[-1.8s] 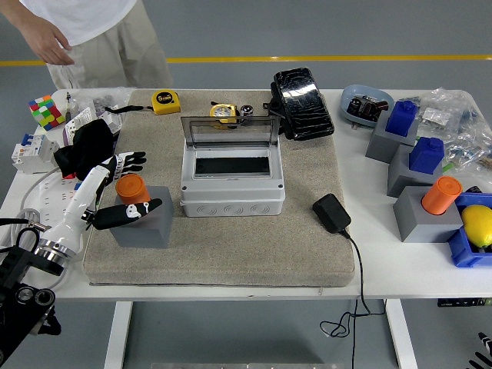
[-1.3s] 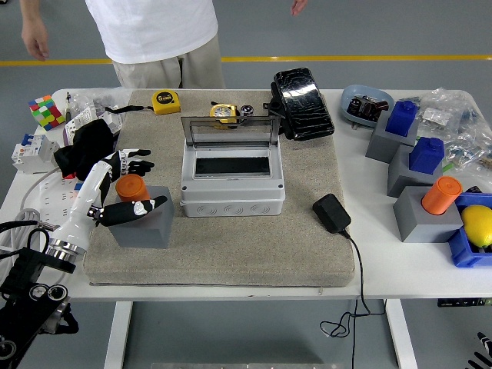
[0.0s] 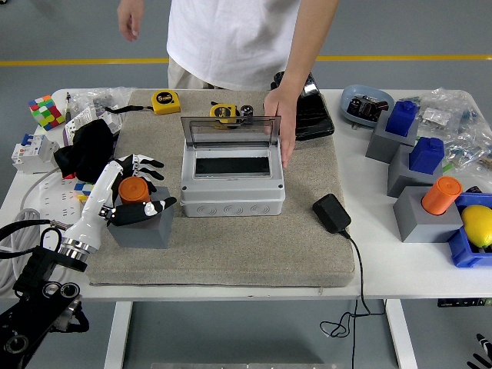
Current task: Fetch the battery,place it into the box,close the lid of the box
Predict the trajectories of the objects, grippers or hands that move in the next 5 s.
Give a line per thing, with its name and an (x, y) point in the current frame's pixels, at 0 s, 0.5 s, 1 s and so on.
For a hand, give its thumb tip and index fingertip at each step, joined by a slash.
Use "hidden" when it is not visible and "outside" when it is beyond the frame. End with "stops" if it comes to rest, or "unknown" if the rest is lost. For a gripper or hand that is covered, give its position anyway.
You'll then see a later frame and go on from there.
orange cylindrical battery: (136, 198) (129, 198) (140, 184) (181, 156) (214, 157) (233, 157) (236, 156) (239, 156) (240, 161) (244, 170) (245, 173)
left robot hand: (176, 200)/(164, 165) (175, 192)/(158, 165) (187, 184)/(169, 162) (227, 178)/(218, 153) (249, 182)/(251, 155) (260, 182)/(269, 154) (260, 179)/(272, 149) (262, 177)/(276, 146) (262, 176)/(276, 147) (280, 166)/(285, 126) (279, 142)/(271, 103)
human hand on the left: (135, 35)/(134, 41) (144, 37)/(143, 42) (146, 38)/(145, 44) (149, 41)/(148, 46) (148, 41)/(147, 47) (148, 42)/(146, 48) stops

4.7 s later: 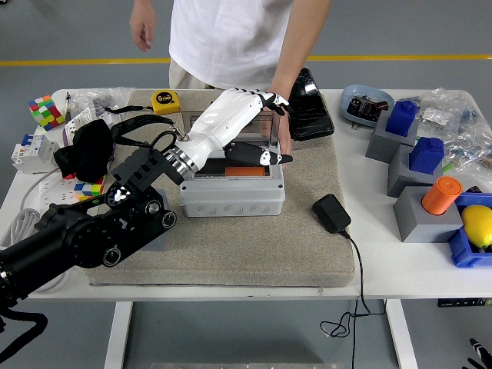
transparent box lid: (231, 128) (231, 128) (231, 133) (229, 142) (230, 144) (230, 151) (230, 162) stops
left robot hand: (292, 159)/(292, 111) (270, 130)/(257, 97) (263, 139)/(247, 108) (252, 163)/(241, 136) (245, 157)/(238, 131) (245, 171)/(238, 145) (240, 161)/(234, 135) (171, 97)/(169, 85) (156, 98)/(158, 88) (151, 98)/(152, 89) (142, 96)/(143, 87)
human hand on the left: (149, 45)/(148, 51) (149, 45)/(148, 51) (150, 45)/(150, 51) (152, 46)/(151, 52) (148, 45)/(147, 52) (145, 45)/(144, 52) (148, 38)/(146, 44) (114, 61)/(120, 69) outside outside outside
human hand on the right: (264, 135)/(283, 165) (265, 135)/(283, 165) (265, 135)/(283, 165) (264, 135)/(282, 166) (263, 135)/(281, 165) (263, 136)/(281, 165) (262, 135)/(281, 165) (114, 50)/(114, 62) outside outside outside

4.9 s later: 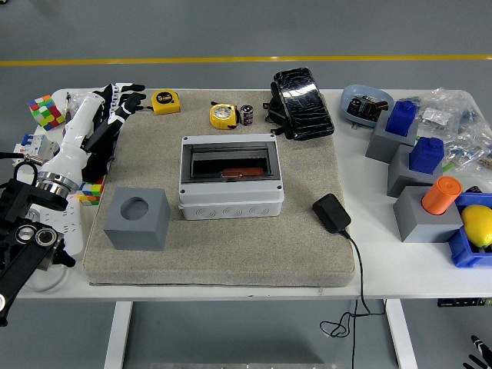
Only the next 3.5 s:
left robot hand: (143, 96)/(145, 88) (138, 95)/(139, 87) (130, 97)/(131, 88) (122, 101)/(123, 93) (118, 106)/(120, 98) (114, 107)/(116, 99) (115, 105)/(118, 97) (118, 99)/(123, 93)
right robot hand: (473, 337)/(470, 355) (473, 337)/(470, 355) (471, 340)/(468, 359) (469, 346)/(466, 365) (467, 350)/(464, 367) (464, 352)/(462, 367) (464, 349)/(461, 366) (469, 337)/(467, 356)

